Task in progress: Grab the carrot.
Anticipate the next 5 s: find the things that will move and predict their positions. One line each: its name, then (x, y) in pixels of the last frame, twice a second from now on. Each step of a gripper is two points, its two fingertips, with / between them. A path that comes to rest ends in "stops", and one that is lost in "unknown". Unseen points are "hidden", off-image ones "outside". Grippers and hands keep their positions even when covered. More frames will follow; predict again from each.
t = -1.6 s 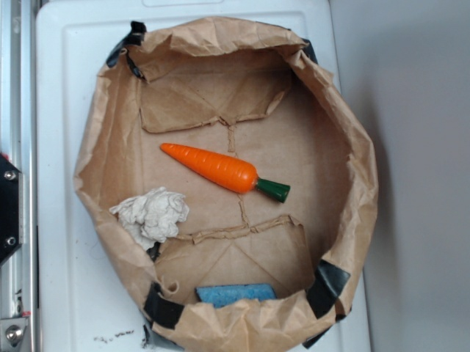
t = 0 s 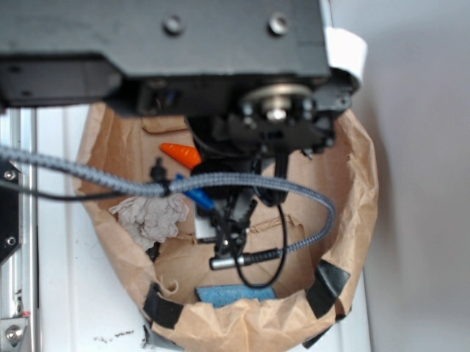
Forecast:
orange toy carrot: (225, 171) (220, 173) (216, 176) (207, 169) (195, 163) (193, 163) (195, 160) (195, 161) (191, 166) (187, 171) (187, 164)
robot's right gripper: (210, 133)/(219, 224) (224, 129)/(218, 207) (248, 124)/(242, 189) (279, 137)/(273, 196) (276, 149)/(271, 196) (265, 124)/(256, 193) (265, 125)/(255, 193) (235, 124)/(220, 189) (243, 119)/(230, 180) (244, 133)/(233, 180) (234, 136)/(224, 176)

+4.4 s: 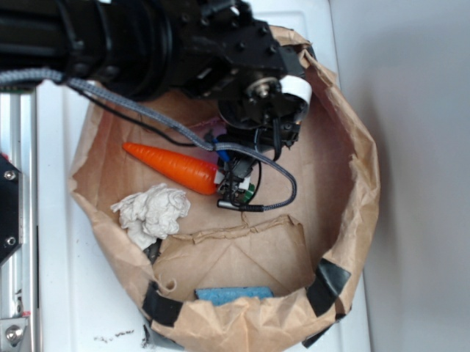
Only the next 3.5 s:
orange toy carrot: (188, 171) (185, 167) (195, 152) (195, 158) (195, 158) (190, 153) (189, 157) (188, 158)
robot's right gripper: (246, 129)/(234, 181) (233, 148)/(224, 180) (214, 110)/(195, 176) (198, 137)/(180, 205) (207, 156)/(194, 222) (220, 149)/(207, 204) (221, 155)/(211, 200) (220, 161)/(209, 212)

